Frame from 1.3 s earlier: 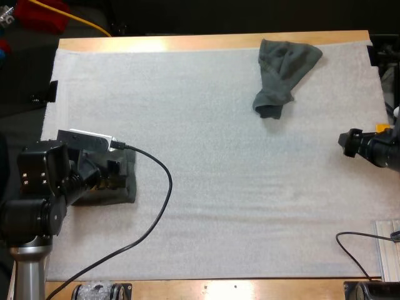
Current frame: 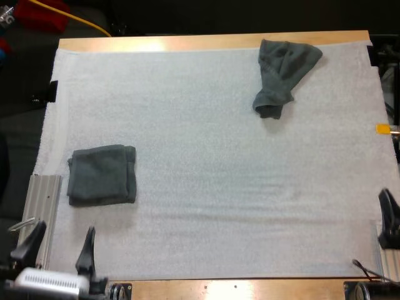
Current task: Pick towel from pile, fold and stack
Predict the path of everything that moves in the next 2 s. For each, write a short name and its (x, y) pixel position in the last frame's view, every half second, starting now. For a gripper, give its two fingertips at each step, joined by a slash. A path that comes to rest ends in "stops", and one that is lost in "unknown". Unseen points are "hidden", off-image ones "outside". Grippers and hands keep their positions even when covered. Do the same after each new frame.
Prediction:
robot's left gripper: (46, 227)/(89, 231) (53, 258)/(95, 265) (59, 259)/(101, 267) (79, 228)/(116, 234) (91, 217)/(125, 222)
robot's right gripper: (384, 197)/outside (394, 245)/outside (386, 238)/outside (363, 217)/outside (352, 220)/(393, 213)

